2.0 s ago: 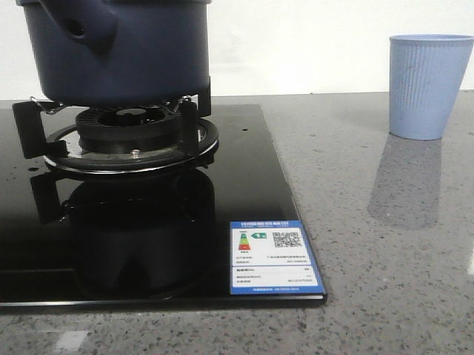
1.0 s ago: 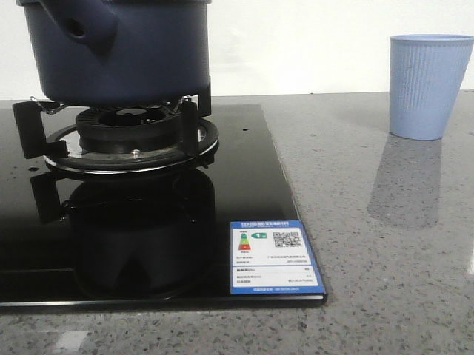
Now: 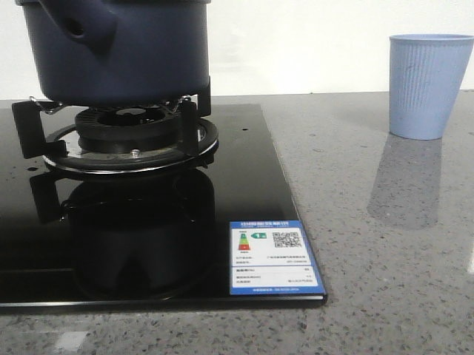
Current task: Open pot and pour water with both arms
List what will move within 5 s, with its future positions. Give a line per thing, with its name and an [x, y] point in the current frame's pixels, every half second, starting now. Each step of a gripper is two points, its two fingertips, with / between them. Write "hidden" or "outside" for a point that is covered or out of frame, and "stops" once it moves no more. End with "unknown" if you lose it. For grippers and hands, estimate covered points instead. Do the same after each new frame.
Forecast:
right black gripper: outside outside outside outside outside outside outside outside [407, 70]/[473, 65] [401, 74]/[465, 70] [396, 79]/[456, 75]

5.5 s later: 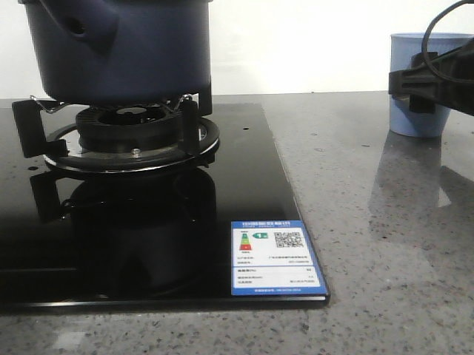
light blue ribbed cup: [427, 83] [397, 43] hidden [241, 0] [237, 0] hidden hidden hidden hidden hidden [441, 18]
right black gripper: [391, 84]/[447, 80] [368, 43]/[419, 41] outside outside outside outside outside outside outside outside [416, 16]/[461, 18]

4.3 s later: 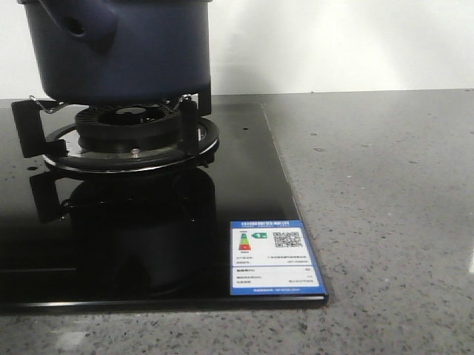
light blue ribbed cup: hidden [441, 18] [417, 51] [402, 67] [394, 79] stops
right black gripper: outside [416, 16]/[461, 18] [393, 55]/[437, 54] [380, 73]/[422, 69] [377, 81]/[430, 76] [384, 77]/[455, 72] outside outside outside outside outside

